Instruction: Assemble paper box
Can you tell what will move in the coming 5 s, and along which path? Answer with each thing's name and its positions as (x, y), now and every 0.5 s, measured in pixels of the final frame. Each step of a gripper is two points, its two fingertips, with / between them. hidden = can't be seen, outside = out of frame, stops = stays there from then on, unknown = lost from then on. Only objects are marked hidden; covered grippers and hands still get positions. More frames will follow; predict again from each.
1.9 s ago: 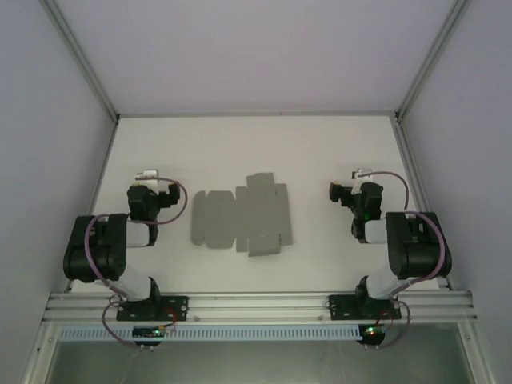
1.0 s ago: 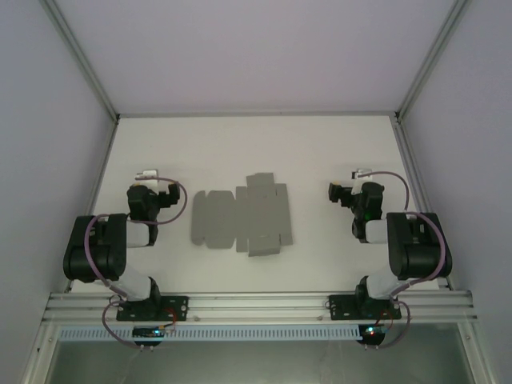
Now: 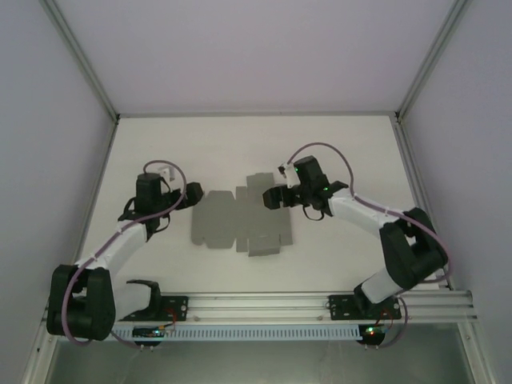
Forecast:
grey cardboard box blank: (244, 216) (243, 216) (247, 213) (249, 199) (251, 186) (253, 179) (251, 177) (258, 189) (264, 209) stops
robot's left gripper: (175, 192)/(197, 185) (189, 214)/(210, 207) (212, 207)/(212, 207) (216, 185)/(216, 185) (216, 177)/(216, 177) (212, 173)/(213, 173) (207, 172)/(214, 172) (190, 182)/(211, 178) (186, 183)/(208, 178) (193, 181)/(213, 175) (226, 169)/(241, 163)
robot's right gripper: (265, 195)/(283, 190) (263, 209)/(279, 206) (265, 206)/(281, 202) (280, 194)/(299, 192) (294, 193)/(309, 192) (291, 195)/(298, 192) (294, 189)/(294, 188) (299, 193)/(299, 193) (296, 184)/(296, 183) (279, 174)/(279, 174) (274, 170)/(274, 170)

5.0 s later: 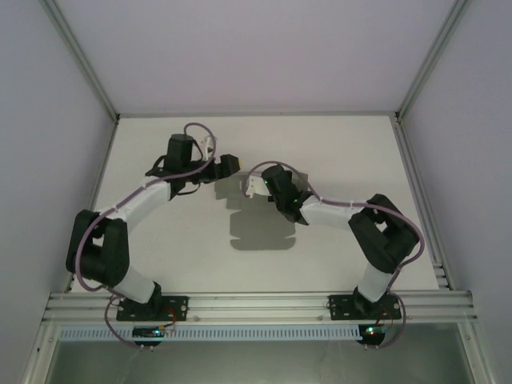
grey cardboard box blank: (262, 206) (258, 204) (255, 202) (254, 202) (255, 204) (254, 205) (253, 206) (252, 206) (250, 204) (246, 199) (246, 200)
robot's left gripper: (226, 169)/(241, 163) (238, 177)/(248, 172) (248, 172)/(251, 170) (252, 167)/(253, 166) (231, 174)/(248, 167) (189, 193)/(213, 186) (185, 202)/(210, 194) (199, 197)/(222, 192) (216, 191)/(232, 187) (226, 187)/(233, 185) (231, 186)/(232, 186)

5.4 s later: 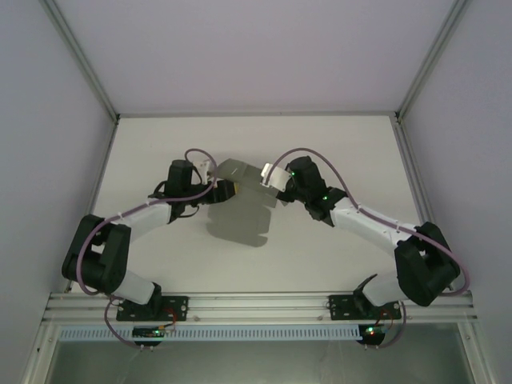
grey cardboard box blank: (246, 201) (253, 203) (255, 196) (256, 196) (259, 197) (261, 198) (261, 199) (261, 199) stops
robot's left gripper: (226, 189)/(237, 187) (204, 187)/(225, 184) (172, 186)/(194, 176) (186, 179)/(206, 170) (209, 186)/(227, 183) (220, 182)/(238, 183) (215, 181)/(233, 184) (226, 183)/(238, 188) (232, 181)/(244, 187) (236, 178)/(244, 182) (239, 177)/(247, 181)
robot's right gripper: (276, 172)/(276, 172) (272, 169)/(272, 169) (265, 164)/(265, 164) (265, 164)/(265, 164) (266, 165)/(266, 165) (268, 167)/(268, 167) (269, 168)/(269, 168) (269, 167)/(269, 167) (269, 169)/(269, 169) stops

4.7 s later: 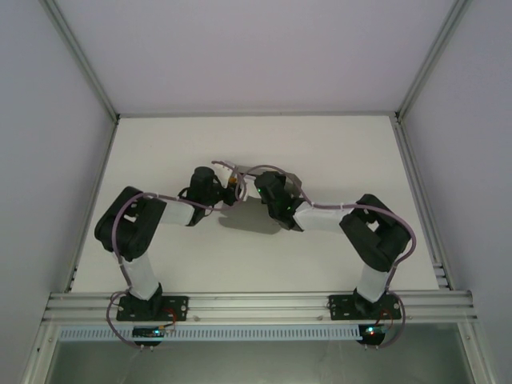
robot's left gripper: (237, 178)/(245, 182) (240, 176)/(244, 178) (240, 173)/(243, 174) (240, 171)/(241, 171) (237, 171)/(238, 171) (237, 172)/(238, 172) (241, 177)/(242, 177) (243, 178)/(243, 178) (243, 177)/(244, 177) (240, 176)/(246, 178) (239, 176)/(240, 176)
robot's right gripper: (269, 172)/(269, 172) (270, 171)/(270, 171) (271, 171)/(271, 171) (269, 172)/(269, 171) (266, 171)/(266, 171) (276, 187)/(281, 170) (282, 177)/(298, 159) (264, 173)/(277, 162) (262, 176)/(274, 163) (260, 174)/(271, 159) (261, 173)/(272, 158)

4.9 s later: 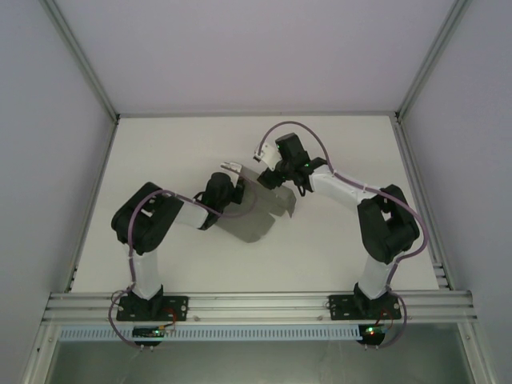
grey cardboard box blank: (252, 202) (251, 200) (250, 198) (250, 198) (253, 192) (250, 189) (248, 188) (246, 187) (247, 190) stops
robot's left gripper: (240, 176)/(240, 177) (232, 177)/(233, 177) (230, 177)/(231, 177) (232, 182)/(233, 182) (232, 184)/(233, 184) (231, 178)/(232, 178) (228, 171)/(229, 171) (225, 172)/(225, 172) (227, 172)/(228, 172) (230, 176)/(231, 176) (230, 176)/(230, 176)
robot's right gripper: (260, 174)/(271, 159) (272, 170)/(292, 154) (281, 168)/(307, 154) (272, 172)/(296, 160) (265, 162)/(292, 155) (267, 162)/(295, 155) (284, 182)/(312, 174) (292, 190)/(320, 183) (288, 185)/(315, 176) (275, 177)/(301, 167) (263, 178)/(287, 166)

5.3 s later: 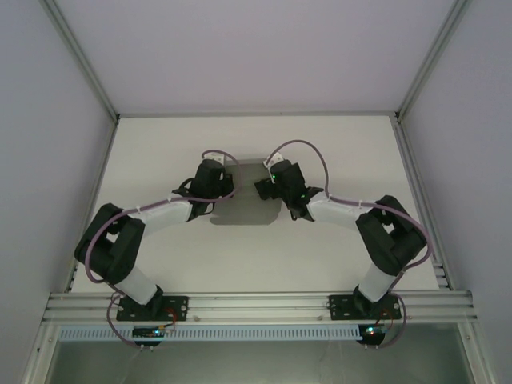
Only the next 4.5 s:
robot's right gripper: (261, 178)/(287, 166) (274, 172)/(300, 160) (309, 175)/(334, 168) (295, 179)/(309, 173) (270, 181)/(278, 175) (258, 178)/(267, 174) (260, 173)/(271, 169) (270, 167)/(271, 167) (273, 164)/(274, 164) (269, 164)/(271, 164)

